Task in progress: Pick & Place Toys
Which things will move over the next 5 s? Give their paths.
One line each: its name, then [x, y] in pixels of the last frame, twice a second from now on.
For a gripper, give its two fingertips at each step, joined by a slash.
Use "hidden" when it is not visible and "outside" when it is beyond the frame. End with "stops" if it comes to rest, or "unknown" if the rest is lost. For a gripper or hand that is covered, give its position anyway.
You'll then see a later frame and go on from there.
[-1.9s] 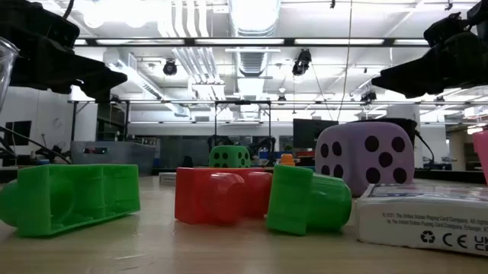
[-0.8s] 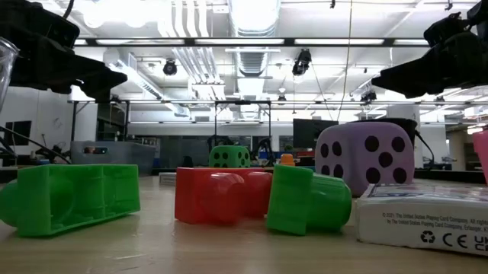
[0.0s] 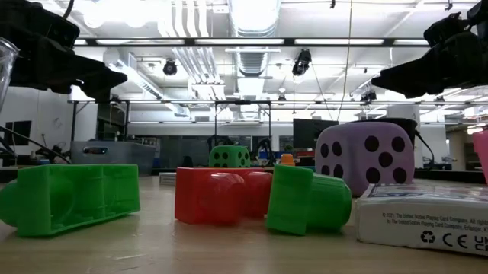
robot's left gripper: [126, 79]/[104, 70] [126, 77]/[104, 68] [134, 84]/[123, 77] [134, 93]/[125, 85] [134, 91]/[125, 87] [136, 84]/[132, 77] [133, 85]/[137, 67] [137, 81]/[134, 63] [152, 86]/[144, 74] [189, 105]/[181, 103] [202, 141]/[183, 151]
robot's right gripper: [380, 75]/[371, 82] [380, 75]/[371, 82] [380, 75]/[371, 82] [380, 57]/[371, 70] [370, 55]/[369, 70] [359, 75]/[359, 90] [319, 82]/[321, 92] [263, 84]/[267, 90] [250, 39]/[253, 50] [260, 30]/[261, 43] [285, 34]/[280, 48]

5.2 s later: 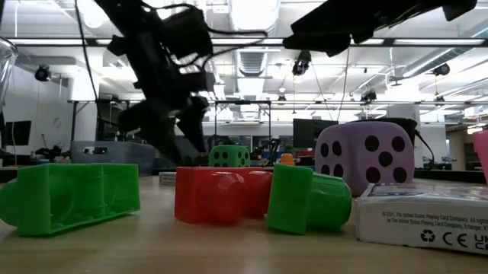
white printed card box: [178, 179] [181, 178] [182, 178] [191, 171] [200, 165] [206, 161] hidden hidden hidden hidden hidden
robot's left gripper: [203, 152]/[181, 167] [208, 165]/[185, 181] [201, 177]/[177, 189] [197, 181]/[179, 191] [194, 177]/[183, 183] [203, 123]/[199, 120] [188, 112]/[187, 112] [215, 131]/[211, 129] [225, 160]/[214, 166] [221, 168]/[204, 177] [221, 184]/[203, 194]
robot's right gripper: [293, 29]/[285, 44] [296, 31]/[287, 46] [299, 29]/[288, 46] [300, 31]/[288, 47] [300, 33]/[289, 49] [299, 40]/[288, 55] [298, 37]/[287, 53] [298, 38]/[287, 53] [300, 43]/[289, 57] stops

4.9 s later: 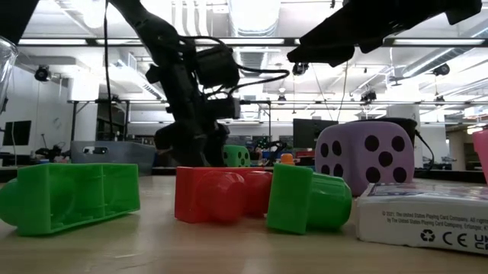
white printed card box: hidden hidden hidden hidden [196, 118] [176, 103] [156, 113] [136, 126] hidden hidden hidden
robot's left gripper: [223, 178]/[206, 189] [215, 187]/[203, 194] [214, 185]/[202, 191] [220, 177]/[210, 181] [210, 126]/[204, 122] [175, 108]/[179, 101] [145, 115]/[161, 113] [127, 124]/[146, 125] [122, 129]/[141, 131] [117, 130]/[139, 133] [157, 126]/[168, 121]
robot's right gripper: [302, 43]/[290, 58] [303, 43]/[290, 58] [303, 43]/[290, 58] [304, 46]/[291, 61] [303, 44]/[291, 60] [302, 42]/[290, 57] [303, 42]/[290, 58] [303, 42]/[290, 58] [303, 42]/[290, 58] [303, 42]/[290, 58] [288, 59]/[288, 66]

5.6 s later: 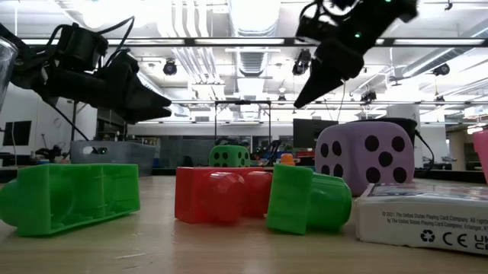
robot's left gripper: [171, 113]/[171, 104] [171, 116]/[170, 106] [170, 119]/[170, 108] [168, 122]/[168, 112] [168, 122]/[168, 112] [168, 122]/[168, 112] stops
robot's right gripper: [295, 106]/[296, 105] [282, 107]/[284, 105] [291, 132]/[292, 126] [305, 153]/[299, 146] [315, 163]/[308, 160] [310, 173]/[304, 170] [312, 176]/[305, 174] [310, 155]/[304, 155] [316, 174]/[308, 169] [319, 184]/[310, 178] [286, 180]/[281, 173]

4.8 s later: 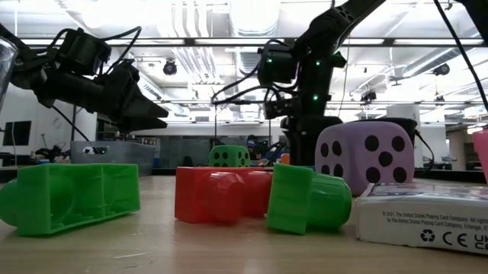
robot's left gripper: [167, 125]/[168, 116] [166, 128]/[167, 119] [166, 129]/[166, 121] [166, 128]/[166, 120] [170, 121]/[166, 111] [170, 121]/[165, 112] [183, 102]/[174, 94] [229, 118]/[222, 119] [254, 157]/[246, 168] [253, 167]/[245, 173] [246, 170]/[240, 171]
robot's right gripper: [300, 183]/[293, 176] [263, 173]/[260, 167] [248, 166]/[246, 162] [258, 166]/[258, 166] [227, 141]/[228, 141] [178, 58]/[179, 74] [219, 47]/[217, 66] [294, 12]/[282, 35] [324, 21]/[311, 42] [323, 25]/[310, 45] [323, 25]/[310, 45]

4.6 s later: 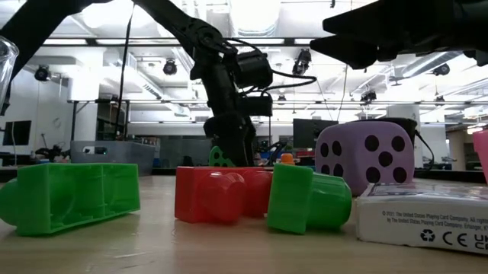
cream card box: hidden hidden hidden hidden hidden hidden [251, 147] [194, 106] [157, 114] [141, 130] [129, 144]
robot's left gripper: [252, 169]/[244, 173] [246, 165]/[241, 165] [252, 163]/[247, 161] [246, 169]/[242, 169] [242, 180]/[239, 186] [242, 182]/[241, 187] [245, 149]/[246, 148] [190, 108]/[192, 100] [149, 122]/[162, 118] [119, 132]/[138, 132] [111, 136]/[136, 137]

